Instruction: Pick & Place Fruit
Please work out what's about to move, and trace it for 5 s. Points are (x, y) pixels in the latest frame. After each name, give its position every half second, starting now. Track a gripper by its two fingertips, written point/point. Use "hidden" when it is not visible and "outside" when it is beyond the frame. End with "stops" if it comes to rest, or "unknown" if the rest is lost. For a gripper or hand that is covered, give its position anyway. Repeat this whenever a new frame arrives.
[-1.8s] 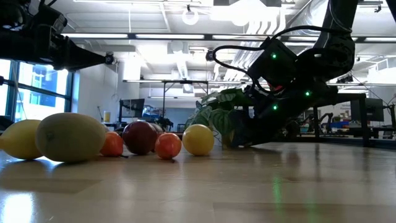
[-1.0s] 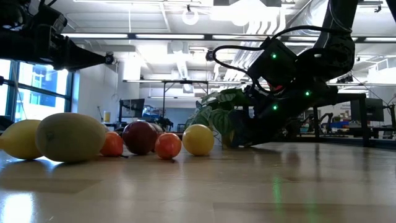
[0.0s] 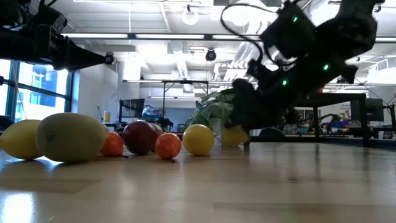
small yellow lemon: (234, 136) (230, 137) (226, 138) stops
robot's right gripper: (225, 125)/(240, 129) (229, 110)/(237, 114) (231, 119)/(237, 120) (235, 130)/(242, 131) (234, 129)/(241, 133) (229, 123)/(237, 132) (201, 82)/(208, 96) (197, 79)/(203, 84) (206, 83)/(203, 79) (212, 92)/(207, 87) (203, 82)/(195, 79)

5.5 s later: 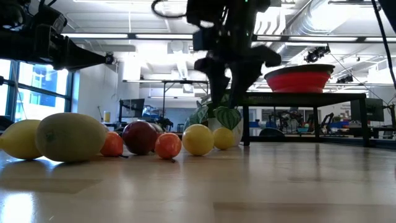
small yellow lemon: (223, 138) (223, 138) (224, 138) (225, 138) (228, 138) (231, 139) (234, 139) (232, 139) (231, 139) (226, 139) (222, 139)
robot's right gripper: (231, 109)/(216, 108) (221, 117)/(207, 114) (219, 119)/(205, 117) (227, 134)/(213, 130) (229, 134)/(216, 130) (231, 134)/(218, 132) (238, 148)/(225, 145) (238, 147)/(227, 144) (238, 147)/(226, 144) (231, 147)/(221, 145) (229, 147)/(218, 145)

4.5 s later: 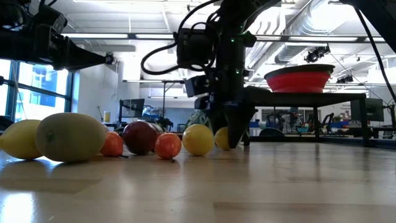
small yellow lemon: (226, 139) (222, 139) (219, 139) (214, 138) (210, 138) (207, 129) (201, 106) (194, 83) (204, 61) (238, 43) (268, 54)
robot's right gripper: (231, 147)/(221, 145) (229, 147)/(218, 145) (226, 146)/(215, 144) (222, 146)/(211, 144) (217, 145)/(205, 143) (217, 145)/(206, 143) (217, 145)/(206, 143) (205, 115)/(197, 115) (193, 43)/(192, 46) (232, 39)/(237, 39) (266, 62)/(274, 61)

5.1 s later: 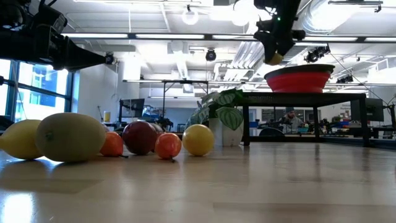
robot's right gripper: (269, 64)/(278, 63) (282, 78)/(292, 77) (284, 88)/(294, 86) (285, 88)/(295, 86) (286, 84)/(296, 82) (287, 63)/(296, 63) (278, 45)/(278, 45) (256, 34)/(256, 34) (240, 31)/(240, 32) (235, 33)/(235, 33) (229, 41)/(229, 41)

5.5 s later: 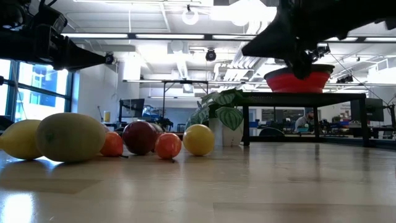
robot's right gripper: (242, 52)/(242, 52) (263, 42)/(263, 42) outside outside outside outside outside outside outside outside outside

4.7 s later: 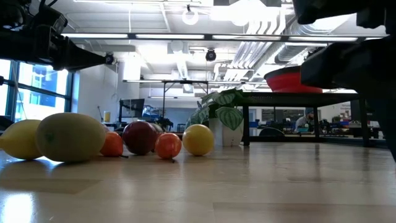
glossy orange fruit: hidden hidden (395, 177) (377, 177) (370, 160) (255, 49) hidden hidden hidden hidden hidden
robot's right gripper: outside outside outside outside outside (305, 87)/(305, 88) outside outside outside outside (206, 6)/(206, 6)

